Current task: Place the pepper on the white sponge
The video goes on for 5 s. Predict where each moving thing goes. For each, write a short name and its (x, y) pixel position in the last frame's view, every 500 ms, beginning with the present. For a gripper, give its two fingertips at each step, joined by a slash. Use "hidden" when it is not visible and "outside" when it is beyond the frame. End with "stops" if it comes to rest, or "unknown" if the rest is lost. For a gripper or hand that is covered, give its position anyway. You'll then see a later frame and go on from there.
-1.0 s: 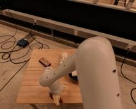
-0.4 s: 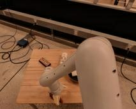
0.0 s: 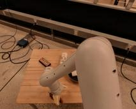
dark red pepper: (56, 98) (56, 98) (56, 98) (56, 98) (56, 98) (56, 98) (57, 98) (59, 97) (59, 96) (61, 93) (67, 85)
robot's right gripper: (58, 105)/(66, 90) (58, 105)/(66, 90) (58, 105)/(66, 90) (58, 105)/(66, 90) (58, 105)/(66, 90) (57, 105)/(64, 90) (55, 106)/(62, 91) (57, 102)/(59, 96) (57, 100)/(59, 97) (59, 95)/(61, 91) (64, 87)/(65, 84)

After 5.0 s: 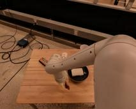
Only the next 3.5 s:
dark red pepper: (67, 85) (73, 79) (78, 74) (80, 72) (80, 71) (80, 70) (80, 70) (80, 71)
robot's right gripper: (64, 87)/(65, 84) (71, 81)/(72, 78) (76, 76)/(78, 73) (78, 74)/(80, 72) (78, 72)/(80, 70) (76, 74)/(81, 67) (75, 76)/(82, 66) (75, 76)/(82, 66)

